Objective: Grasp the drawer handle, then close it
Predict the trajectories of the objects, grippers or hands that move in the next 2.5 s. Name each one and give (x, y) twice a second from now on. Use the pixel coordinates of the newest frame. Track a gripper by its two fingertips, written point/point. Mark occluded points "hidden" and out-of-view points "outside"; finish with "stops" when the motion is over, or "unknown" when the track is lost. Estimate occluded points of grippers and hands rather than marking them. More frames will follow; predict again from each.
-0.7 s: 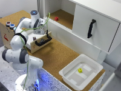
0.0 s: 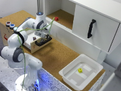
gripper: (48, 36)/(42, 33) (48, 41)/(43, 38) (48, 43)/(43, 40) (48, 44)/(43, 40) (47, 43)/(44, 41) (46, 42)/(44, 41)

